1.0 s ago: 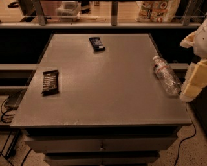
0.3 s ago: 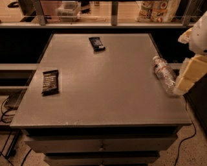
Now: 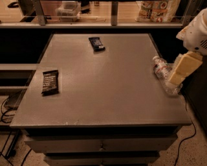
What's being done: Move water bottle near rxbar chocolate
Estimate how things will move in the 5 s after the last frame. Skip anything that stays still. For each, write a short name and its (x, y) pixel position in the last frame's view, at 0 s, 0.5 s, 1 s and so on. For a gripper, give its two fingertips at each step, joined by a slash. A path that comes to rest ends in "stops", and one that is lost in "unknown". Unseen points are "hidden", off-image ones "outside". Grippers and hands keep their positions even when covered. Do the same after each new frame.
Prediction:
clear plastic water bottle: (167, 76) (167, 76) (167, 76) (167, 76) (167, 76) (167, 76) (167, 75) (159, 70) (149, 58) (146, 60) (130, 64)
robot gripper: (169, 86)/(173, 69) (165, 80)/(169, 65) (164, 80)/(169, 65) (162, 82)/(168, 68) (160, 87)/(169, 72) (160, 91)/(169, 77) (162, 91)/(170, 81) (162, 84)/(169, 75) (158, 72)/(164, 63) (156, 74)/(161, 65) (141, 78)/(146, 68)

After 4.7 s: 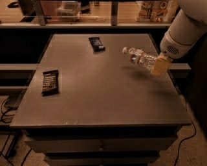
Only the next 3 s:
clear plastic water bottle: (145, 60) (122, 66) (98, 68) (84, 71) (79, 73) (77, 74) (76, 75)
robot gripper: (155, 75)/(160, 65) (134, 79)/(139, 70) (111, 82)/(117, 72) (93, 84)/(99, 74) (83, 85)/(90, 74) (78, 86)/(86, 73) (72, 86)/(81, 72)

